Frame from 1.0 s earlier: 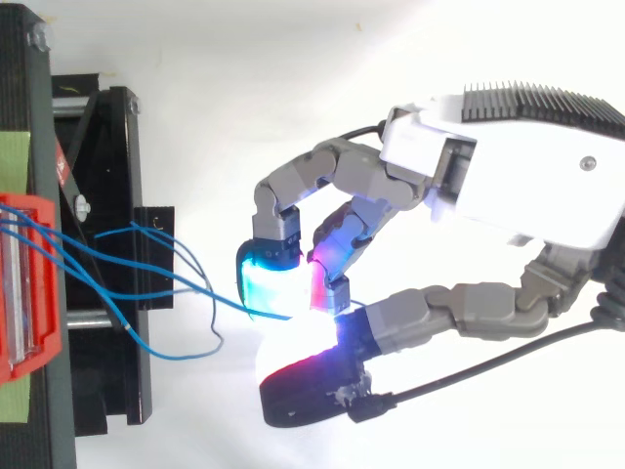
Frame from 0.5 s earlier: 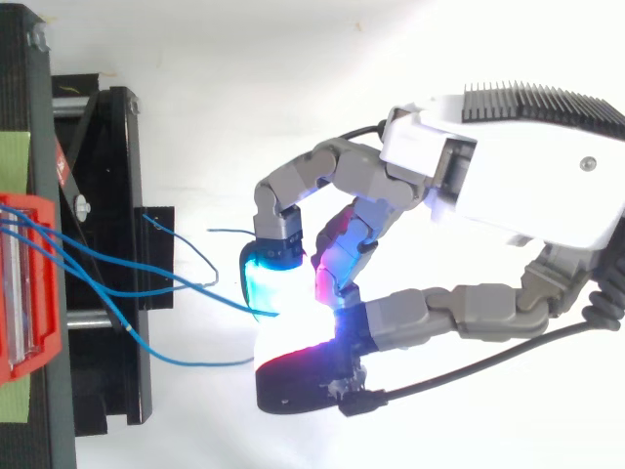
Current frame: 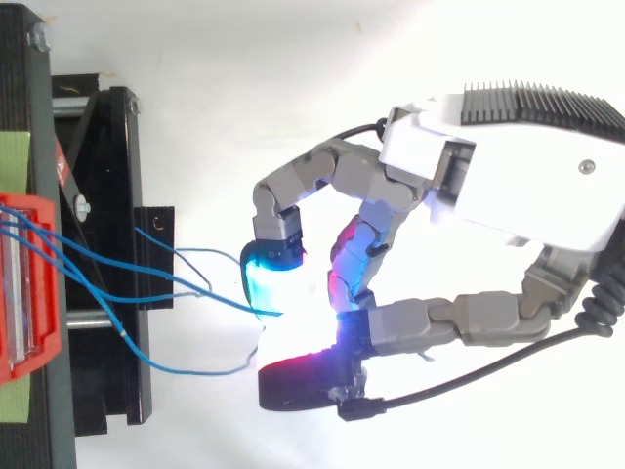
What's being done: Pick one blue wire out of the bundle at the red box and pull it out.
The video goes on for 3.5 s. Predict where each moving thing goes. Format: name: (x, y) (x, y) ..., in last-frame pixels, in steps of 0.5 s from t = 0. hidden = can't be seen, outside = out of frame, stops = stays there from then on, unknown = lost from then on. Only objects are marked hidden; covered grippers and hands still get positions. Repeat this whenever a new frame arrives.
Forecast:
robot's hand: (350, 339) (353, 333) (338, 327) (336, 325) (338, 326) stops

